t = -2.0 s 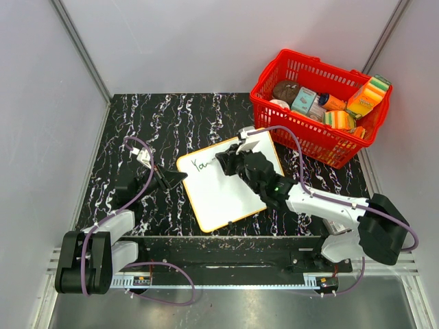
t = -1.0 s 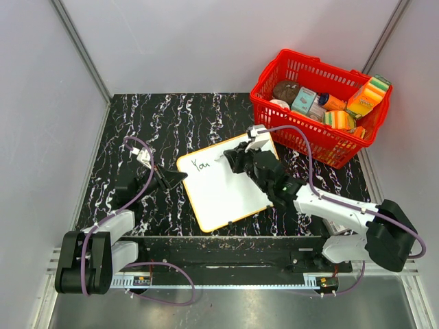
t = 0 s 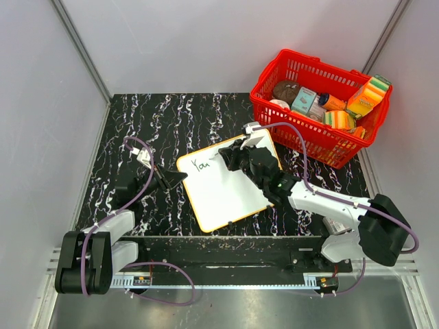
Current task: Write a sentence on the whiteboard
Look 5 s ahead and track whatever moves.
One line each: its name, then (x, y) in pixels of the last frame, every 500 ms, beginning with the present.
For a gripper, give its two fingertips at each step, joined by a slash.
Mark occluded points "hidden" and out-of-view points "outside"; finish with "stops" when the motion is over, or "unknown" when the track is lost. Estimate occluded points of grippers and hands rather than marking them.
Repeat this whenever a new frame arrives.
robot's right gripper: (222, 149)/(223, 149) (222, 151)/(222, 151) (226, 149)/(226, 148) (226, 150)/(226, 150) (226, 150)/(226, 150) (227, 153)/(228, 152) (228, 154)/(229, 154) (227, 151)/(227, 151) (227, 149)/(228, 149) (227, 149)/(228, 149) (231, 151)/(231, 151)

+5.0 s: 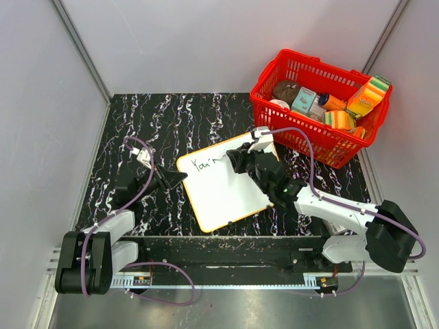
white marker pen: (228, 154) (230, 154) (230, 154) (230, 154) (231, 151) (229, 150) (230, 154) (233, 156) (237, 153) (249, 145) (245, 149)
robot's right gripper: (230, 151)/(231, 151) (232, 151)/(232, 151) (232, 151)/(232, 151) (230, 152)/(231, 152) (234, 147)/(234, 147) (230, 147)/(231, 147) (232, 152)/(233, 152) (234, 153)/(235, 153) (237, 151)/(238, 151) (250, 143)/(251, 143) (247, 145)/(247, 145)

